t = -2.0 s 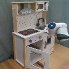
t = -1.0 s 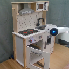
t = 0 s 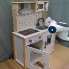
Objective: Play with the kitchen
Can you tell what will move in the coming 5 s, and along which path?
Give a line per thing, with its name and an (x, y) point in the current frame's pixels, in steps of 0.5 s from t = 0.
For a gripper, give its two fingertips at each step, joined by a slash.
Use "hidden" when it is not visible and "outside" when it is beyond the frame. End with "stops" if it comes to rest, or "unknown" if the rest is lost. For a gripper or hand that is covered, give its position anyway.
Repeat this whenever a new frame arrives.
white robot gripper: (47, 22)/(51, 25) (45, 20)/(49, 23) (44, 17)/(48, 20) (44, 16)/(48, 20) (44, 16)/(48, 20) (44, 18)/(47, 21) (44, 19)/(46, 23) (44, 21)/(45, 24) (44, 22)/(45, 25) (44, 24)/(45, 26) (45, 25)/(44, 28)

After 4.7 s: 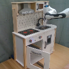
small steel pot: (43, 29) (43, 29) (43, 29) (43, 29) (43, 29) (42, 27) (40, 25) (37, 24) (35, 24) (32, 24) (30, 25)
white robot gripper: (44, 24)/(45, 27) (45, 26)/(44, 28) (45, 27)/(43, 30) (44, 28)/(43, 30) (44, 29)/(43, 30) (43, 27)/(42, 28) (41, 25)/(40, 27) (38, 24)/(37, 26) (35, 24)/(35, 26) (33, 24)/(33, 26) (31, 25)/(31, 27)

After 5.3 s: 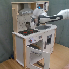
small steel pot: (29, 25) (27, 26) (25, 26) (24, 27) (25, 27) (25, 27) (26, 29) (26, 30) stops
white robot gripper: (30, 25)/(30, 27) (28, 25)/(28, 28) (26, 26)/(26, 28) (24, 26)/(25, 29) (25, 26)/(26, 29) (25, 26)/(27, 29) (25, 28)/(28, 30) (26, 28)/(29, 31) (26, 26)/(30, 29) (26, 22)/(29, 26) (26, 22)/(29, 26)

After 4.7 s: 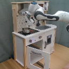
white robot gripper: (26, 22)/(29, 26) (25, 21)/(29, 26) (25, 21)/(29, 26) (23, 20)/(28, 26) (21, 21)/(27, 27) (20, 21)/(25, 27) (18, 22)/(24, 28) (18, 23)/(23, 28) (18, 25)/(23, 29) (19, 26)/(24, 29) (20, 27)/(25, 29)

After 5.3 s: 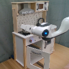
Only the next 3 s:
white robot gripper: (21, 27)/(26, 29) (23, 27)/(29, 30) (25, 28)/(30, 30) (28, 29)/(33, 30) (31, 30)/(36, 31) (33, 31)/(38, 32) (35, 34)/(41, 34)

